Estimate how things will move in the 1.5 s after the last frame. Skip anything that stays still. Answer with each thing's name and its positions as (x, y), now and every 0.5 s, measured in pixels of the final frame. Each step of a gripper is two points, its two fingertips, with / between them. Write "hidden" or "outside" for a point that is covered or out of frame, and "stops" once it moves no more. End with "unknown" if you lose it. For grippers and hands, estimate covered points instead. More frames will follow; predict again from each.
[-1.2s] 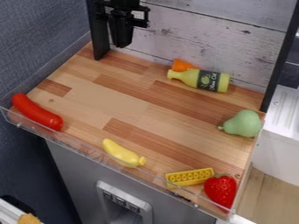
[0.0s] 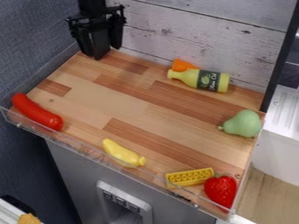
black robot gripper: (89, 56)/(117, 48) (87, 55)/(114, 47) (88, 70)/(116, 64) (96, 80)/(117, 74)

